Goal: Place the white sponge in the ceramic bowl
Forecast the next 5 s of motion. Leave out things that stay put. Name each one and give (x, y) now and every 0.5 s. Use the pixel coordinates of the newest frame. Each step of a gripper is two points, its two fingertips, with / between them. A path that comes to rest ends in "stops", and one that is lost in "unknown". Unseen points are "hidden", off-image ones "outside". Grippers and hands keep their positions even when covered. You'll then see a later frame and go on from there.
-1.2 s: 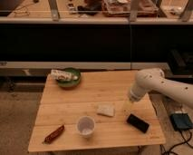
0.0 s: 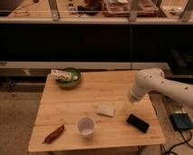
white sponge: (106, 110) (106, 110) (106, 110) (105, 109) (104, 106) (103, 103) (98, 94) (89, 81) (80, 76) (76, 72) (73, 72)
robot's right gripper: (130, 95)/(124, 112) (130, 95)/(124, 112) (123, 95)/(118, 112) (114, 99)/(112, 116) (110, 104)/(108, 117) (108, 106)/(107, 110) (107, 92)/(106, 96) (95, 80)/(95, 84) (85, 75)/(84, 79) (80, 72)/(80, 75) (80, 72)/(79, 76)

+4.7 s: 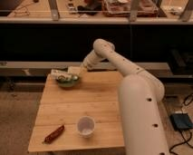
white sponge: (75, 71) (72, 73) (71, 75) (69, 76) (67, 76) (66, 76) (67, 77) (67, 77) (67, 77) (67, 78) (67, 80)
robot's right gripper: (80, 72)/(80, 75) (77, 72)/(77, 76) (76, 75)/(76, 78) (74, 75)/(74, 78) (72, 75)/(72, 79) (71, 73)/(71, 81) (71, 73)/(71, 81) (71, 73)/(71, 81) (71, 73)/(71, 81) (71, 73)/(71, 81) (72, 70)/(72, 84)

